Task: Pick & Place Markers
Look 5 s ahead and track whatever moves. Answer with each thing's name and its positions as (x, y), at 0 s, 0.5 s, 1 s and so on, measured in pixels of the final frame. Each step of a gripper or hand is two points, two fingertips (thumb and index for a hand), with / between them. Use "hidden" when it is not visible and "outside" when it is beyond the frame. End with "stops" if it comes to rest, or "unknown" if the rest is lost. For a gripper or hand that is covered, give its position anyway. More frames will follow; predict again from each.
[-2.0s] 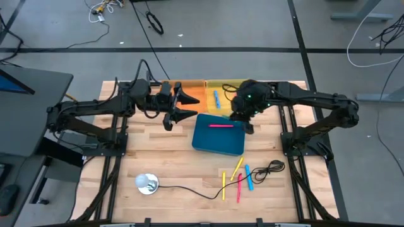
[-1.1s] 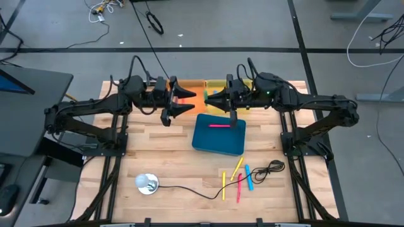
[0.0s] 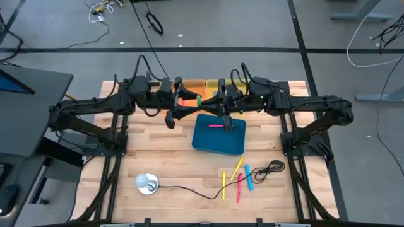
green crayon: (199, 102) (197, 108) (194, 114) (194, 113) (195, 101) (196, 90) (182, 69) (170, 62) hidden (177, 74) (180, 83)
robot's left gripper: (202, 98)/(200, 108) (201, 107)/(197, 117) (198, 117)/(194, 124) (197, 120)/(196, 121) (199, 106)/(199, 107) (199, 87)/(199, 88) (184, 69)/(185, 70) (172, 63)/(173, 64) (178, 67)/(179, 67) (178, 72)/(179, 72) (180, 81)/(181, 81)
robot's right gripper: (198, 107)/(198, 106) (195, 116)/(195, 115) (193, 122)/(193, 122) (193, 122)/(193, 121) (200, 116)/(198, 107) (210, 96)/(210, 85) (212, 85)/(213, 75) (212, 78)/(215, 68) stops

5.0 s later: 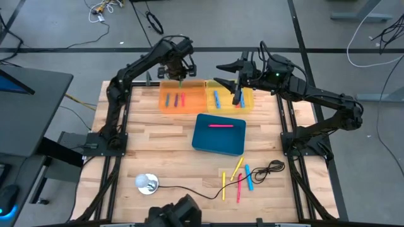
green crayon: (180, 83) (187, 91) (187, 95) (187, 99) stops
robot's left gripper: (180, 81)/(181, 81) (186, 89)/(187, 89) (188, 93)/(189, 93) (187, 100)/(188, 100) (185, 100)/(191, 100) (188, 86)/(195, 87) (200, 67)/(206, 73) (211, 67)/(215, 74) (209, 59)/(212, 67) (202, 59)/(206, 68) (193, 99)/(193, 108)
robot's right gripper: (214, 78)/(216, 67) (214, 82)/(216, 71) (214, 84)/(216, 73) (214, 84)/(216, 74) (214, 85)/(216, 74) (214, 86)/(216, 75) (215, 87)/(217, 77) (220, 92)/(221, 82) (225, 100)/(224, 90) stops

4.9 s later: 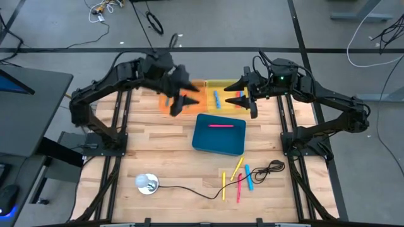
robot's left gripper: (200, 92)/(199, 102) (161, 98)/(161, 107) (141, 109)/(141, 117) (149, 111)/(150, 119) (154, 114)/(155, 122) (157, 119)/(158, 126) stops
robot's right gripper: (225, 100)/(224, 90) (224, 97)/(223, 87) (224, 97)/(223, 88) (223, 98)/(223, 90) (224, 99)/(223, 93) (224, 100)/(223, 93) (228, 112)/(225, 102) (242, 129)/(239, 120) (244, 125)/(249, 120) (247, 126)/(254, 127) (246, 137)/(252, 138)

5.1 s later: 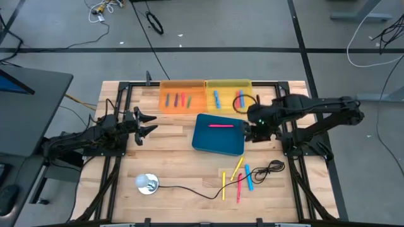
thick blue marker: (249, 177) (249, 177) (249, 177) (249, 177) (249, 177) (249, 177) (249, 177) (249, 177) (250, 178) (251, 176) (256, 170)
robot's right gripper: (246, 141)/(252, 142) (254, 157)/(261, 157) (252, 154)/(258, 155) (246, 165)/(252, 165) (245, 168)/(251, 167) (246, 170)/(252, 170) (245, 173)/(251, 172) (248, 174)/(250, 174) (247, 173)/(249, 172) (247, 174)/(248, 173) (253, 164)/(255, 164)

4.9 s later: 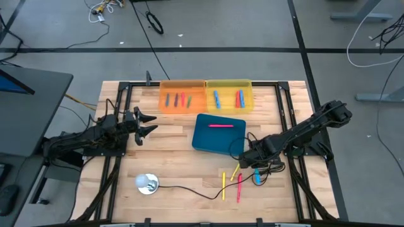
thick blue marker: (256, 172) (254, 162) (258, 154) (256, 145) (250, 136) (244, 126) (240, 110) (235, 91) (233, 90) (233, 93) (233, 96)
human hand: outside outside outside outside outside outside outside (282, 226)/(293, 223) (274, 226)/(286, 223) (267, 226)/(280, 222) (261, 225)/(274, 219)
robot's right gripper: (254, 167)/(256, 166) (251, 157)/(252, 157) (255, 150)/(257, 150) (258, 144)/(260, 143) (250, 142)/(251, 142) (243, 124)/(244, 124) (234, 104)/(236, 105) (231, 83)/(233, 83) (235, 85)/(236, 85) (231, 90)/(232, 90) (230, 93)/(232, 93)

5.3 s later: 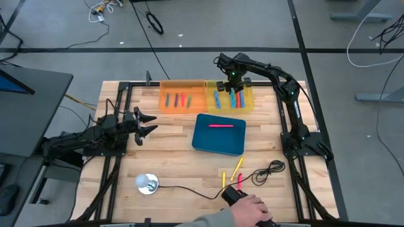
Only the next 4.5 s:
human hand: (258, 225)/(271, 217) (265, 226)/(278, 220) (275, 226)/(286, 224) outside outside outside outside outside outside outside
robot's right gripper: (230, 94)/(234, 94) (230, 94)/(237, 93) (234, 88)/(240, 87) (232, 92)/(239, 91) (229, 100)/(236, 98) (226, 120)/(234, 117) (231, 146)/(239, 143) (237, 161)/(245, 158) (237, 159)/(245, 157) (234, 165)/(243, 163)

